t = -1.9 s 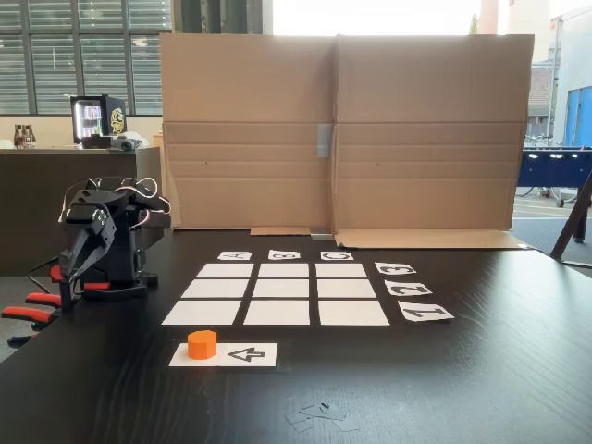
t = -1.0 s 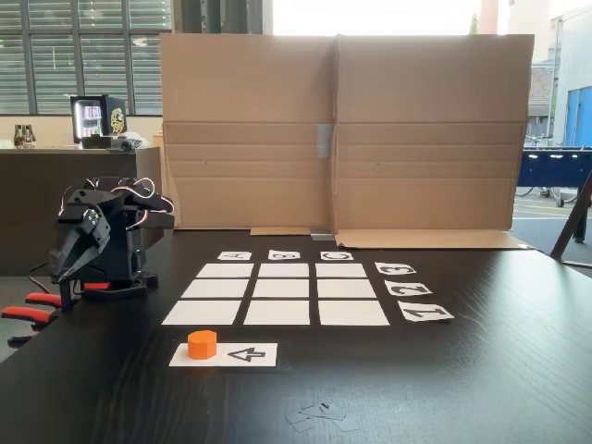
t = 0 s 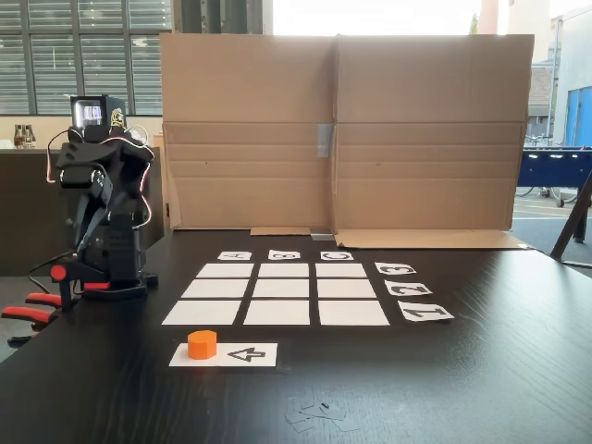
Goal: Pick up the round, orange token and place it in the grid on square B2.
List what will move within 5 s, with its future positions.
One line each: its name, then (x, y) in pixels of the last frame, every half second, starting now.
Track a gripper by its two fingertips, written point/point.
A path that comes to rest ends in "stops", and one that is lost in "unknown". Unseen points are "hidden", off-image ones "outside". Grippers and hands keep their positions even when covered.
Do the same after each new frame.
orange token: (202, 345) (202, 345) (202, 345) (202, 345) (202, 345) (202, 345) (204, 346) (206, 332) (219, 283) (245, 226) (265, 221)
black robot gripper: (73, 257)/(79, 253) (85, 273)/(88, 265) (106, 290)/(128, 265) (142, 312)/(198, 274) (175, 321)/(246, 283) (184, 337)/(258, 307) (191, 340)/(230, 339) (195, 329)/(221, 338) (208, 286)/(235, 287) (235, 234)/(261, 225) (255, 229)/(278, 220)

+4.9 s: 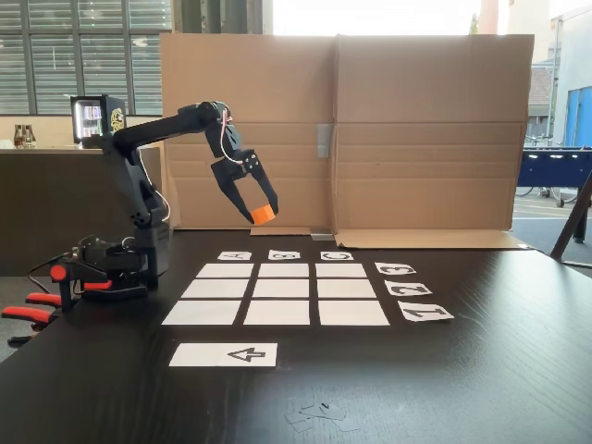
orange token: (263, 215) (272, 248) (276, 265) (276, 274) (279, 281) stops
black robot gripper: (253, 223)/(277, 213) (262, 252)/(285, 248) (265, 270)/(289, 267) (265, 279)/(289, 277) (266, 285)/(302, 280) (257, 282)/(309, 262) (211, 274)/(247, 257) (130, 263)/(134, 262) (76, 277)/(81, 276) (52, 283)/(58, 282) (51, 283)/(56, 281)

